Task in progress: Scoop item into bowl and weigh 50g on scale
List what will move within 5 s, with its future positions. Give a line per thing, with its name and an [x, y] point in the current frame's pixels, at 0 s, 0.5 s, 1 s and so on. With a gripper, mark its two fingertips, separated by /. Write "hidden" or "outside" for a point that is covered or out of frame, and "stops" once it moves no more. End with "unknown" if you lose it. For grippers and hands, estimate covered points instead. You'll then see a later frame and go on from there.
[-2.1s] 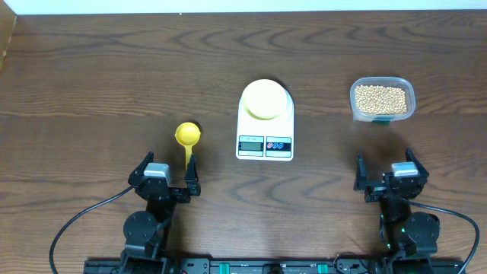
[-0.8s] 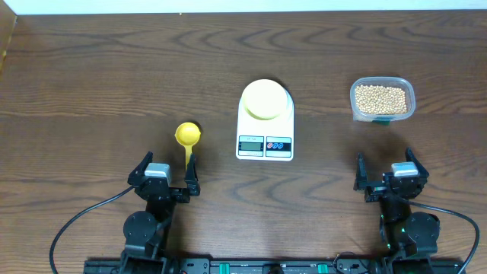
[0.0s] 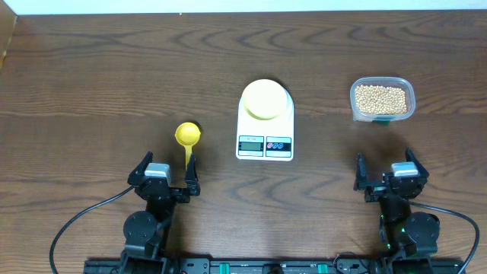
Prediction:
robot's left gripper: [153, 153]/[192, 156] [153, 153]/[192, 156] [153, 153]/[192, 156] [153, 153]/[192, 156] [153, 153]/[192, 156] [153, 153]/[192, 156] [153, 153]/[192, 156] [153, 153]/[192, 156] [154, 155]/[193, 158] [155, 146]/[194, 149] [151, 133]/[191, 133]

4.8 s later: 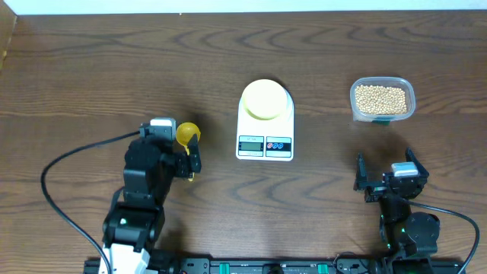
robot's left gripper: [156, 134]/[195, 136] [143, 130]/[182, 126] [140, 132]/[177, 124] [152, 141]/[186, 133] [156, 142]/[188, 134] [153, 138]/[185, 131] [153, 139]/[185, 133] [153, 142]/[186, 135] [154, 145]/[186, 138] stops

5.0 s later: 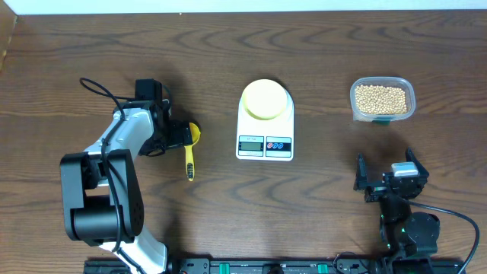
yellow measuring scoop: [189, 145] [189, 144] [181, 145] [177, 146] [177, 146] [176, 145] [176, 145] [176, 145] [175, 145] [175, 145] [173, 129]
robot's left gripper: [155, 147]/[187, 140] [156, 146]/[187, 140] [166, 144]/[177, 142] [171, 141]/[173, 141] [171, 141]/[173, 140] [171, 139]/[173, 139] [171, 139]/[172, 139] [171, 139]/[172, 139] [171, 139]/[172, 139] [170, 139]/[171, 139] [169, 130]/[170, 130]
robot's right gripper: [360, 155]/[404, 150] [360, 155]/[404, 150] [360, 155]/[404, 150] [360, 155]/[404, 150] [360, 155]/[404, 150] [360, 155]/[404, 150] [360, 155]/[404, 150] [372, 149]/[418, 150] [382, 132]/[430, 135] [369, 58]/[410, 52] [334, 23]/[360, 14]

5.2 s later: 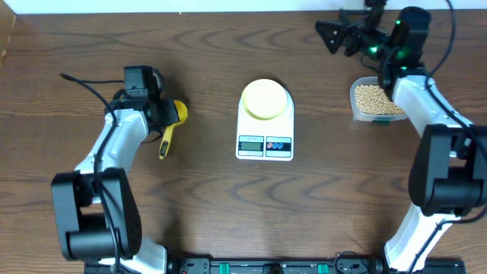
yellow measuring scoop: [172, 123] [168, 98] [164, 74] [164, 66] [164, 61] [174, 58] [187, 56] [200, 56] [205, 55] [205, 53] [205, 48]
robot's left gripper: [165, 114]/[166, 114] [155, 76]/[156, 75] [154, 72]/[155, 71] [153, 71]/[153, 70] [156, 68]/[156, 67] [169, 62]/[169, 61] [182, 62]/[181, 61] [196, 61]/[196, 60] [201, 60]/[201, 59] [202, 58]/[201, 57] [202, 52]/[201, 50]
robot's right gripper: [315, 26]/[335, 16] [284, 34]/[302, 21] [279, 36]/[298, 23] [270, 39]/[288, 26] [257, 46]/[274, 31] [252, 49]/[267, 36] [250, 49]/[260, 41] [229, 65]/[238, 54] [223, 69]/[229, 60] [223, 67]/[228, 60] [221, 60]/[227, 53]

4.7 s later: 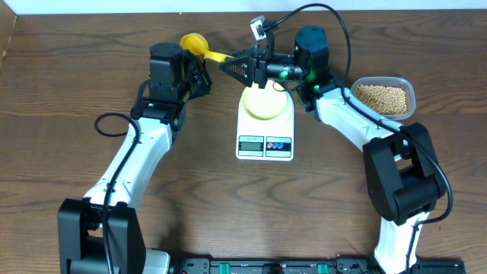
yellow measuring scoop: [205, 52] [205, 46] [204, 40] [206, 39] [210, 40] [214, 44] [215, 46] [214, 45] [215, 45] [214, 46] [220, 43]
robot's left gripper: [202, 57]/[201, 56] [202, 51]/[201, 50] [201, 44]/[200, 43] [202, 43]/[201, 42] [209, 44]/[208, 43] [210, 55]/[209, 54] [212, 56]/[211, 55] [210, 56]/[209, 54] [210, 55]/[210, 54] [211, 55]/[210, 54] [217, 68]/[203, 40]
robot's right gripper: [222, 67]/[227, 60] [221, 57]/[227, 49] [223, 51]/[230, 43] [222, 48]/[228, 41] [222, 47]/[223, 46] [227, 44]/[227, 44] [223, 49]/[230, 41] [223, 48]/[231, 38] [229, 43]/[233, 39] [231, 41]/[231, 41] [235, 40]/[235, 40]

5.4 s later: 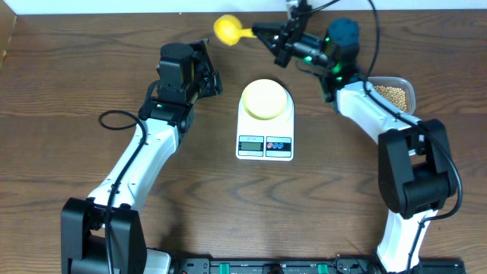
yellow measuring scoop: [240, 31] [297, 0] [304, 0] stops
robot's left gripper: [215, 70]/[205, 40] [198, 98]/[212, 74] [187, 133]/[211, 116] [194, 132]/[222, 125] [223, 134]/[252, 137] [231, 135]/[258, 146] [236, 134]/[263, 147] [240, 129]/[266, 142] [243, 127]/[269, 141] stops
robot's right gripper: [256, 28]/[256, 28] outside outside outside outside outside outside outside stops

